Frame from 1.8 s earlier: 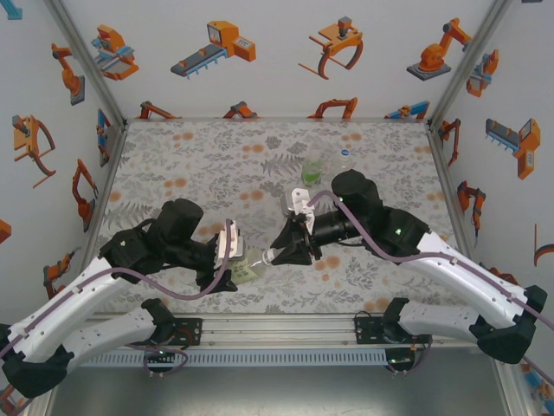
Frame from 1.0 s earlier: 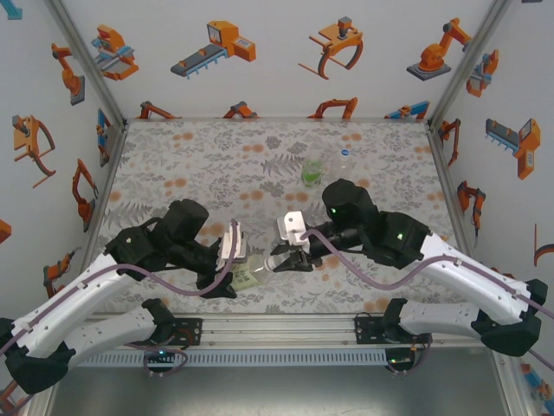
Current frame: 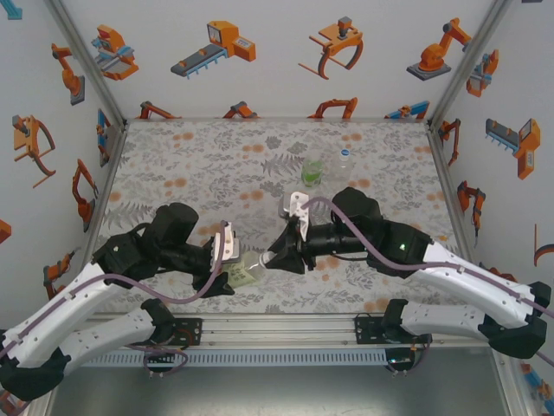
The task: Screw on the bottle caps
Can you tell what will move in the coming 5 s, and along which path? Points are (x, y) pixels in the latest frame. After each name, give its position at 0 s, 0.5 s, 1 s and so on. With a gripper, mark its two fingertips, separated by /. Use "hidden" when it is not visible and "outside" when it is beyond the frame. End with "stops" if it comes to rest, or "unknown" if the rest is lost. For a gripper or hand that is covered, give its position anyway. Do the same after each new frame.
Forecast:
clear bottle with pale yellow-green label: (242, 270) (245, 265) (247, 260) stops
white bottle cap: (269, 258) (271, 253) (273, 248) (274, 245) (272, 248) (269, 250) (267, 250) (267, 250) (267, 250) stops
robot's left gripper: (244, 262)/(244, 284) (242, 251)/(244, 273) (249, 245)/(251, 267) (252, 248)/(252, 271) stops
robot's right gripper: (261, 254)/(262, 242) (264, 228)/(273, 230) (265, 216)/(283, 223) (281, 218)/(294, 202) (272, 255)/(270, 228) (270, 262)/(265, 238) (261, 257)/(257, 237) (260, 255)/(257, 236) (261, 255)/(258, 236) (263, 255)/(260, 237) (262, 239)/(265, 227)

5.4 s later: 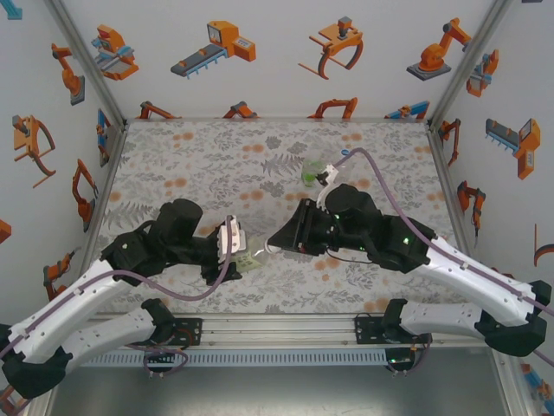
robot's right gripper: (276, 223)/(283, 227) (279, 212)/(297, 218) (274, 234)/(283, 210) (272, 256)/(269, 230) (266, 253)/(263, 233) (264, 247)/(263, 232) (274, 218)/(282, 220) (280, 212)/(293, 220) (280, 214)/(292, 196) (272, 255)/(270, 228) (268, 255)/(266, 234)

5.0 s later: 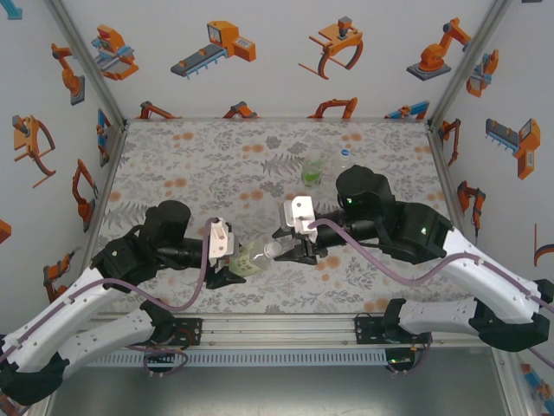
robot's right gripper: (268, 255)/(266, 234) (266, 252)/(264, 237) (265, 233)/(270, 223) (275, 222)/(283, 226) (275, 212)/(288, 215) (271, 222)/(281, 201) (270, 260)/(266, 233) (265, 256)/(263, 241) (265, 242)/(268, 231) (279, 230)/(287, 234) (278, 215)/(292, 218)

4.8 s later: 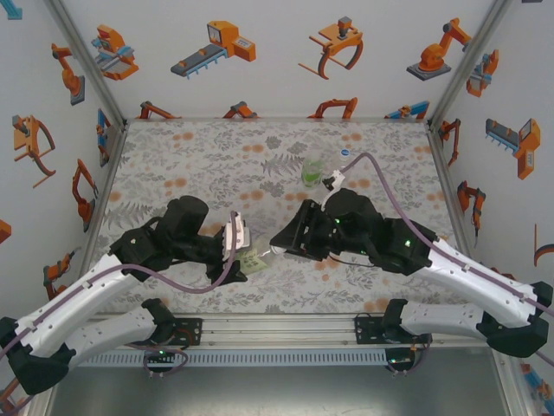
robot's right gripper: (280, 224)/(291, 230) (281, 219)/(295, 206) (274, 257)/(273, 230) (271, 256)/(269, 236) (267, 253)/(265, 237) (265, 237)/(269, 227) (283, 218)/(291, 223) (295, 205)/(307, 201) (278, 245)/(280, 222) (278, 265)/(275, 241) (273, 259)/(271, 237)

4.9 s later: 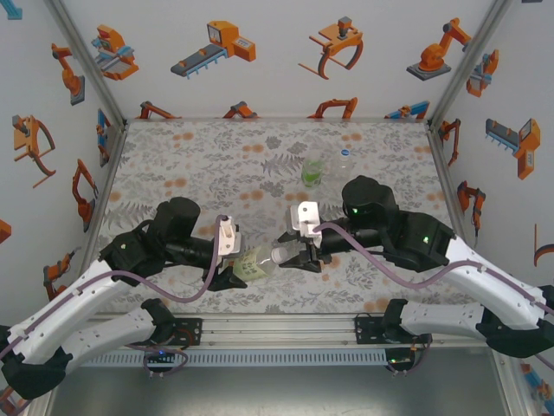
clear bottle with pale yellow-green label: (254, 263) (252, 264) (251, 264) (251, 264) (251, 261) (251, 257) (251, 259) (249, 261) (248, 259) (253, 244) (267, 215)
white bottle cap: (280, 255) (278, 255) (277, 254) (277, 254) (277, 250) (277, 246) (277, 250) (275, 251) (273, 249) (275, 231) (283, 199)
robot's left gripper: (256, 256)/(254, 279) (255, 256)/(253, 279) (255, 256)/(252, 279) (254, 256)/(252, 279) (250, 252)/(251, 274) (251, 247)/(252, 270) (254, 251)/(253, 274) (252, 252)/(251, 276) (250, 251)/(250, 274) (250, 246)/(252, 269) (248, 238)/(251, 271)
robot's right gripper: (273, 260)/(272, 237) (273, 258)/(271, 240) (272, 259)/(271, 239) (270, 254)/(270, 241) (277, 230)/(284, 232) (279, 219)/(290, 223) (273, 247)/(277, 227) (267, 254)/(267, 238) (265, 241)/(268, 230) (278, 223)/(286, 228) (276, 217)/(285, 222)

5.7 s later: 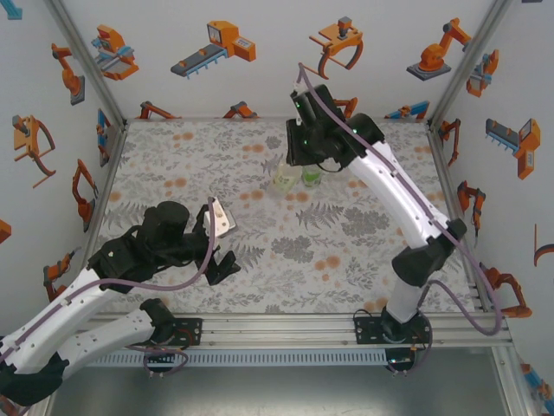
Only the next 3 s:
clear bottle with pale yellow-green label: (287, 173) (295, 163) stops
white bottle cap: (294, 153) (298, 141) stops
robot's left gripper: (234, 228)/(247, 257) (233, 230)/(247, 254) (234, 229)/(249, 253) (225, 219)/(248, 243) (179, 202)/(211, 209) (160, 211)/(190, 210) (161, 200)/(189, 198)
robot's right gripper: (288, 143)/(299, 142) (290, 133)/(300, 131) (286, 136)/(301, 131) (299, 125)/(325, 118) (364, 183)/(398, 180) (378, 214)/(409, 219) (378, 197)/(407, 202)

